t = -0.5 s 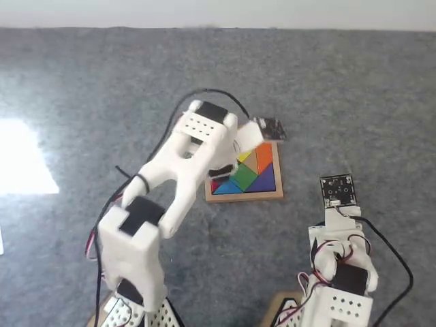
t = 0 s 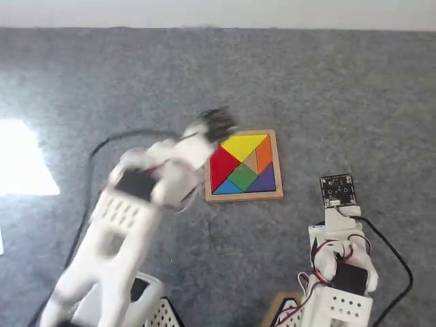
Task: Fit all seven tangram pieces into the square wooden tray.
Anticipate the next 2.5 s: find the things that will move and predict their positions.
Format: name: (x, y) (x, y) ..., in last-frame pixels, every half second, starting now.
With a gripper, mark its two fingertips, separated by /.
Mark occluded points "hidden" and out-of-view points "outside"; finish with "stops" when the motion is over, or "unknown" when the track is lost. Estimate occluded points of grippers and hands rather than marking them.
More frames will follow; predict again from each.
left gripper: (190, 176)/(178, 168) (165, 204)/(154, 200) (151, 223)/(141, 220) stops

